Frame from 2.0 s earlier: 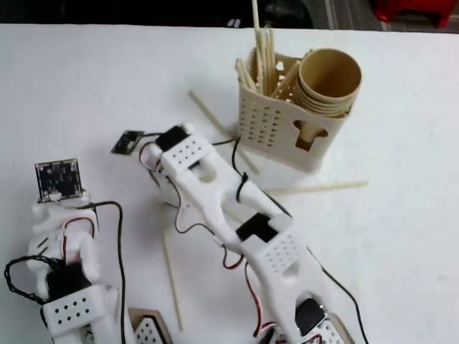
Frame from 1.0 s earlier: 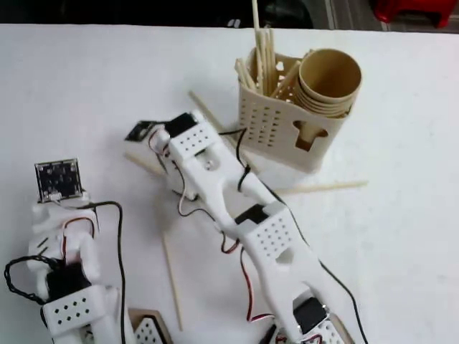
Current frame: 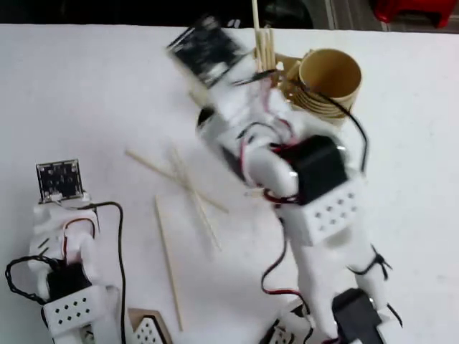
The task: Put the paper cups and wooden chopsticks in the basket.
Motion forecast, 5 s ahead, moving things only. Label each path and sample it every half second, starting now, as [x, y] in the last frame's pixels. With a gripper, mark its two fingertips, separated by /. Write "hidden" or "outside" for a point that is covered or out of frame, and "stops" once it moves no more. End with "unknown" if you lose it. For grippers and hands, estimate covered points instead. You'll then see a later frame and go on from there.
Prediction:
wooden chopstick: [209, 102] [267, 47] [271, 56] [270, 77] stops
wooden chopstick: [177, 181] [177, 181] [177, 181] [177, 181] [177, 181] [177, 181] [174, 192] [182, 183] [230, 98] [270, 46] [269, 57]
wooden chopstick: [196, 196] [195, 201] [195, 201] [195, 201] [195, 201] [195, 201] [188, 192] [190, 170] [228, 96] [270, 45] [270, 56]
right gripper: [203, 105]/[210, 99] [260, 14]/[267, 13] [265, 22]/[274, 21] [251, 47]/[278, 43] [192, 166]/[214, 149] [181, 198]/[197, 181] [181, 193]/[191, 182] [187, 173]/[193, 167] [223, 89]/[230, 85] [259, 9]/[268, 8] [265, 41]/[276, 38]

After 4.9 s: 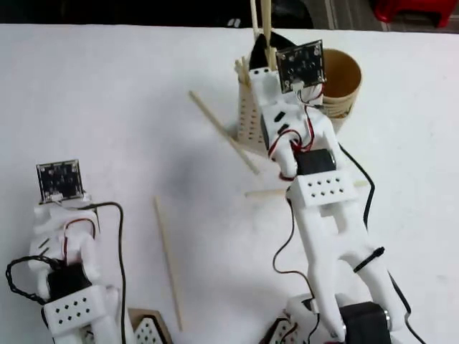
wooden chopstick: [269, 52] [269, 77] stops
wooden chopstick: [270, 52] [273, 75] stops
wooden chopstick: [224, 132] [224, 132] [224, 132] [224, 132] [220, 136] [216, 141] [213, 171] [248, 185] [280, 195] [285, 197] [285, 197]
right gripper: [263, 33]/[272, 31] [274, 71]/[290, 68] [240, 145]/[258, 135] [228, 178]/[247, 165] [231, 170]/[243, 161] [234, 162]/[240, 156] [244, 186]/[249, 181] [292, 201]/[297, 196] [337, 209]/[343, 198] [311, 209]/[317, 190] [284, 207]/[291, 184]

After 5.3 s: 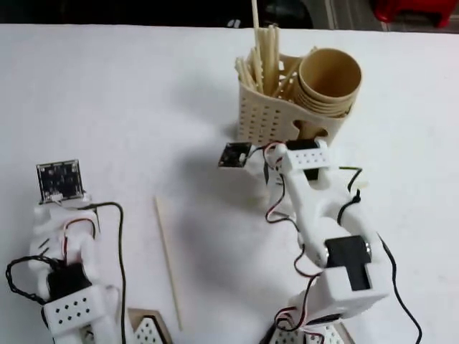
wooden chopstick: [285, 197] [285, 199] [276, 210] hidden hidden [259, 60] [266, 61] [275, 77] stops
wooden chopstick: [308, 192] [308, 191] [290, 214] hidden hidden [262, 62] [269, 62] [278, 77] stops
wooden chopstick: [169, 263] [169, 263] [169, 263] [169, 263] [169, 263] [169, 263] [169, 263] [169, 263] [169, 263] [167, 262] [162, 255]
left gripper: [72, 231]/[79, 230] [72, 231]/[79, 230] [72, 231]/[79, 230] [72, 231]/[79, 230] [72, 231]/[79, 230] [72, 231]/[79, 230] [72, 231]/[79, 230] [72, 229]/[81, 229] [75, 222]/[95, 225] [94, 215]/[120, 222] [117, 212]/[137, 218]
right gripper: [283, 208]/[290, 185] [283, 199]/[286, 192] [265, 207]/[268, 201] [253, 179]/[258, 173] [233, 73]/[240, 69] [241, 8]/[250, 6] [260, 31]/[272, 28] [264, 119]/[283, 115] [261, 171]/[279, 166] [265, 168]/[283, 164] [265, 168]/[283, 164]

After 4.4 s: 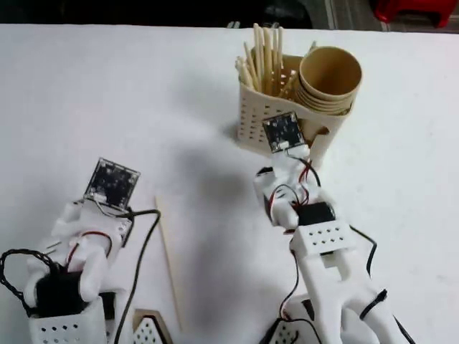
wooden chopstick: [169, 263] [163, 256] [157, 249] [153, 244] hidden [140, 100] [224, 25] [273, 44] [270, 76] stops
left gripper: [90, 215]/[117, 223] [113, 213]/[134, 219] [136, 210]/[151, 214] [155, 198]/[164, 200] [154, 139]/[160, 140] [136, 54]/[143, 54] outside [263, 4]/[270, 6] [247, 1]/[264, 6] [175, 0]/[188, 0] [109, 19]/[117, 21]
right gripper: [265, 168]/[283, 164] [265, 168]/[283, 164] [265, 168]/[283, 164] [265, 168]/[283, 164] [265, 168]/[283, 165] [265, 168]/[283, 165] [265, 170]/[283, 166] [265, 170]/[283, 166] [261, 173]/[277, 168] stops

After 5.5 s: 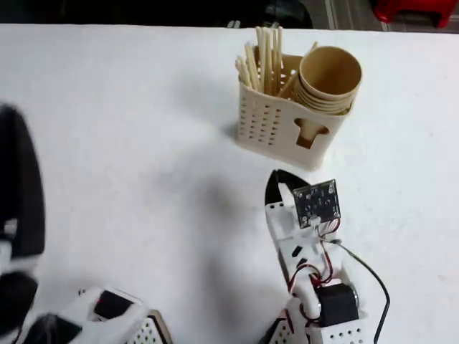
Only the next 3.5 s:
left gripper: [0, 102]/[10, 105] [27, 132]/[36, 134] [55, 162]/[62, 163] [105, 159]/[111, 159] [133, 183]/[138, 184] [134, 215]/[139, 217] [130, 235]/[136, 236] [129, 242]/[135, 244]
right gripper: [274, 171]/[280, 170] [274, 171]/[280, 170] [274, 171]/[280, 170] [270, 171]/[276, 171] [266, 196]/[271, 195] [269, 227]/[274, 225] [269, 236]/[275, 234] [270, 239]/[275, 238]

